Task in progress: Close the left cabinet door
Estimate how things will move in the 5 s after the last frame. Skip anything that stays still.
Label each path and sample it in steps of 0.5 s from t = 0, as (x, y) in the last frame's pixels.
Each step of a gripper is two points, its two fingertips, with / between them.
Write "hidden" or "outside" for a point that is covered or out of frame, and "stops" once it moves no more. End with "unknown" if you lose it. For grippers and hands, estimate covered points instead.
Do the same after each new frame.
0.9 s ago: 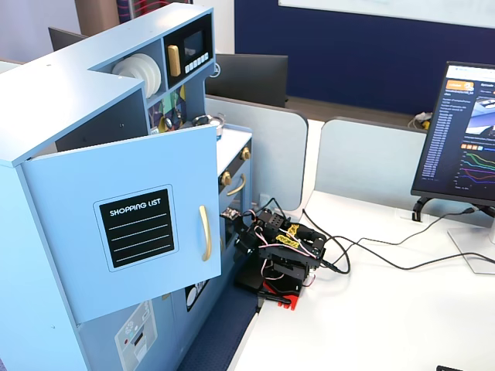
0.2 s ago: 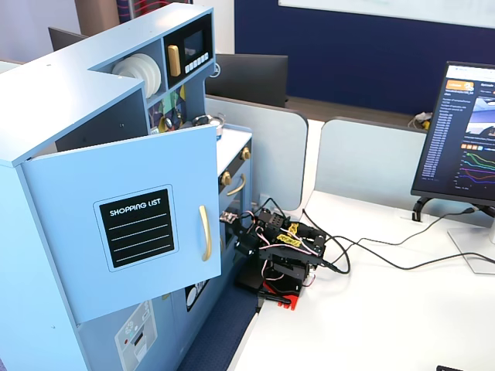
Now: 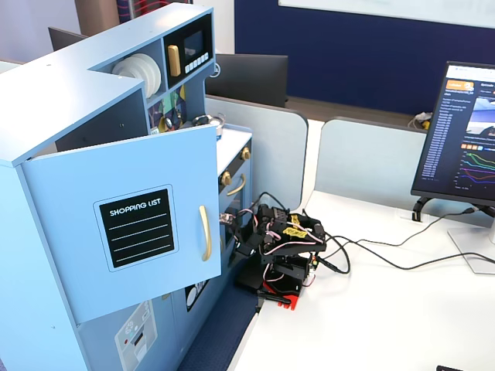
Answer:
light blue cabinet door with shopping list: (130, 219) (130, 219) (130, 219) (130, 219) (130, 219) (127, 216) (116, 208) (104, 202) (97, 200) stops
black robot gripper: (228, 265)/(231, 267) (224, 245)/(230, 249) (228, 233)/(234, 240) (234, 239)/(242, 247) (221, 260)/(232, 267) (202, 270)/(212, 277) (174, 247)/(181, 255) (153, 223)/(158, 232) (146, 217)/(150, 227) (164, 216)/(169, 225) (182, 201)/(187, 209)

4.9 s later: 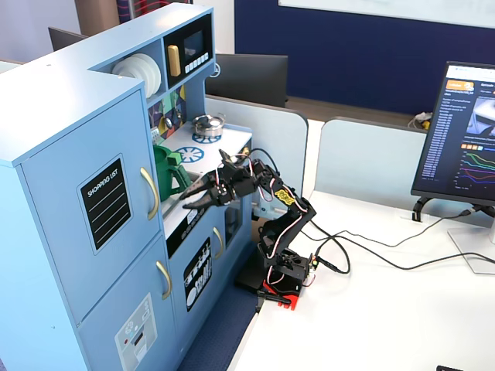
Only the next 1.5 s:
black robot gripper: (179, 199)/(183, 207) (206, 218)/(208, 221) (226, 250)/(229, 252) (232, 261)/(234, 263)

